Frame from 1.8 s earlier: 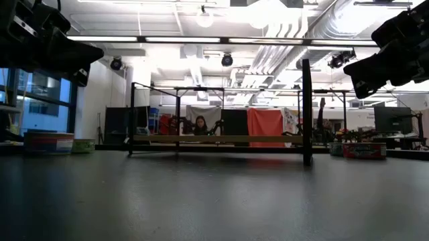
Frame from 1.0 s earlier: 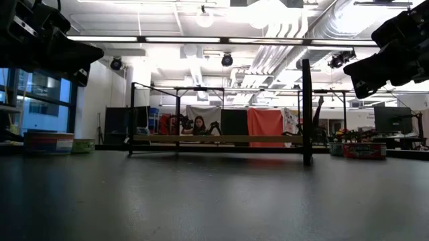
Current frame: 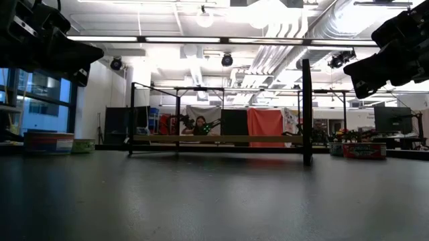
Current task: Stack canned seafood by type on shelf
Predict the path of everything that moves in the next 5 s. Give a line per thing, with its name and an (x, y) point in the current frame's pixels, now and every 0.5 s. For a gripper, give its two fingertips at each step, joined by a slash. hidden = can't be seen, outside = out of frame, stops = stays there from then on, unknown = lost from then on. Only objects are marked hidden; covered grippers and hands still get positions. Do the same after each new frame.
left gripper: (103, 52)/(103, 55) (103, 52)/(103, 55) (103, 52)/(103, 55) (103, 52)/(103, 55) (103, 52)/(103, 55) (103, 51)/(103, 54) (104, 50)/(103, 53) (107, 51)/(106, 54) (110, 50)/(110, 54) (112, 54)/(111, 57) (113, 56)/(112, 60)
right gripper: (344, 68)/(345, 72) (344, 68)/(345, 72) (337, 70)/(338, 73) (335, 37)/(336, 40) (341, 30)/(343, 32) (363, 68)/(365, 69) (370, 97)/(372, 97) (366, 121)/(369, 120) (361, 135)/(363, 134) (360, 141)/(362, 141) (363, 144)/(365, 144)

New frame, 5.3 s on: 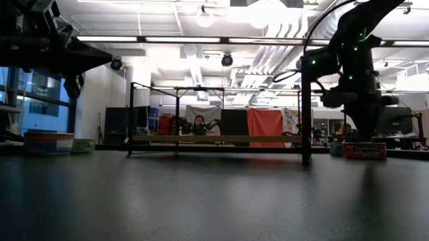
red tuna can: (365, 151) (365, 151) (381, 152) (381, 155) (331, 156) (250, 153) (233, 153) (233, 153) (233, 153) (233, 153) (229, 152)
black-framed wooden shelf: (219, 124) (219, 124) (219, 124) (219, 124) (210, 124) (188, 124) (183, 124) (186, 124) (190, 125) stops
left gripper: (113, 56)/(112, 60) (113, 56)/(112, 60) (113, 55)/(112, 59) (116, 54)/(115, 58) (136, 56)/(136, 60) (177, 61)/(176, 64) (183, 111)/(180, 114) (193, 146)/(190, 148) (218, 137)/(215, 138) (209, 110)/(207, 113) (210, 132)/(208, 134)
right gripper: (366, 144)/(369, 144) (368, 145)/(371, 145) (385, 146)/(388, 146) (388, 147)/(392, 147) (343, 133)/(347, 134) (267, 94)/(270, 96) (301, 101)/(304, 103) (293, 62)/(296, 65) (283, 61)/(287, 64) (281, 144)/(286, 147) (262, 154)/(266, 157)

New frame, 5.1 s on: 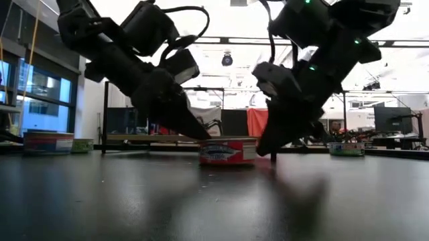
red tuna can: (228, 151) (218, 144) (209, 137) (205, 135) (205, 135) (205, 135) (208, 129) (203, 101) (199, 102) (199, 111) (211, 117)
left gripper: (211, 139)/(208, 141) (190, 137)/(187, 139) (169, 136)/(166, 138) (141, 120)/(138, 122) (123, 103)/(120, 106) (118, 99)/(115, 101) (122, 96)/(119, 99) (145, 47)/(143, 50) (148, 34)/(146, 37) (145, 34)/(143, 38) (145, 39)/(143, 41)
right gripper: (257, 152)/(261, 155) (232, 109)/(236, 114) (206, 67)/(210, 72) (189, 64)/(206, 76) (185, 88)/(218, 101) (180, 115)/(223, 122) (190, 117)/(221, 112) (196, 89)/(215, 86) (197, 87)/(213, 91) (198, 94)/(214, 102) (207, 102)/(224, 107)

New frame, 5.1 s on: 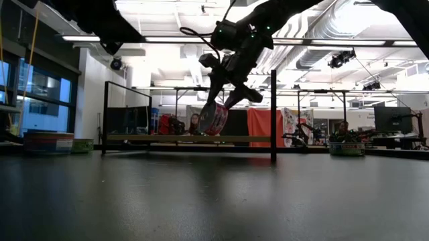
red tuna can: (213, 118) (218, 120) (217, 126) (217, 129) (225, 129) (240, 129) (247, 129) (253, 129) stops
blue tuna can: (49, 143) (49, 143) (49, 143) (49, 143) (49, 143) (49, 143) (49, 143) (49, 143) (49, 143) (59, 144) (110, 146)
left gripper: (145, 39)/(143, 42) (139, 44)/(137, 48) (139, 45)/(137, 48) (140, 45)/(138, 48) (142, 45)/(140, 49) (132, 49)/(131, 52) (104, 58)/(105, 59) (75, 66)/(78, 66) (62, 98)/(65, 98) (62, 125)/(64, 124) (111, 129)/(112, 130)
right gripper: (208, 104)/(226, 108) (218, 109)/(233, 112) (209, 102)/(217, 103) (197, 106)/(200, 107) (200, 123)/(203, 124) (215, 119)/(218, 119) (210, 90)/(213, 91) (205, 60)/(208, 62) (236, 43)/(239, 46) (265, 29)/(269, 33) (291, 32)/(295, 35)

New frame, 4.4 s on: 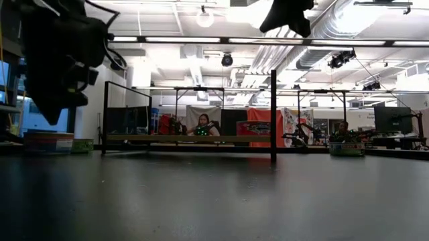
blue tuna can: (49, 143) (100, 145) (151, 147) (195, 149) (228, 150) (231, 150) (224, 145) (206, 136) (200, 134) stops
left gripper: (52, 125)/(55, 123) (101, 129)/(102, 129) (150, 133)/(149, 134) (183, 122)/(181, 124) (191, 87)/(188, 91) (207, 116)/(204, 119) (204, 127)/(201, 130) (182, 143)/(179, 145) (149, 143)/(145, 146) (129, 110)/(126, 114) (127, 102)/(124, 106)
right gripper: (260, 29)/(263, 32) (286, 32)/(289, 34) (312, 35)/(316, 37) (342, 65)/(346, 67) (378, 137)/(382, 138) (302, 136)/(306, 139) (262, 140)/(267, 144) (230, 109)/(235, 112) (206, 48)/(210, 52) (197, 77)/(218, 72) (197, 99)/(227, 99)

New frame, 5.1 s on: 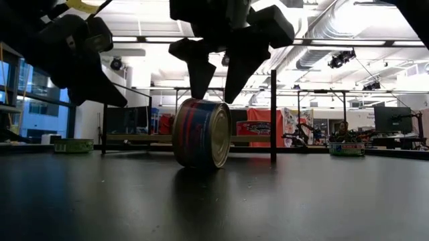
blue tuna can: (202, 134) (196, 134) (202, 129) (207, 123) (212, 118) stops
left gripper: (127, 102)/(125, 106) (125, 106)/(121, 109) (129, 90)/(126, 93) (134, 74)/(131, 77) (138, 58)/(136, 62) (137, 59)/(135, 63) (136, 61)/(134, 65) stops
right gripper: (198, 102)/(229, 104) (195, 118)/(223, 126) (202, 117)/(222, 123) (209, 116)/(221, 121) (216, 116)/(220, 118) (220, 118)/(224, 121) (224, 120)/(228, 123) (225, 122)/(229, 125) (226, 123)/(229, 126) (226, 124)/(229, 127) (222, 123)/(222, 126)

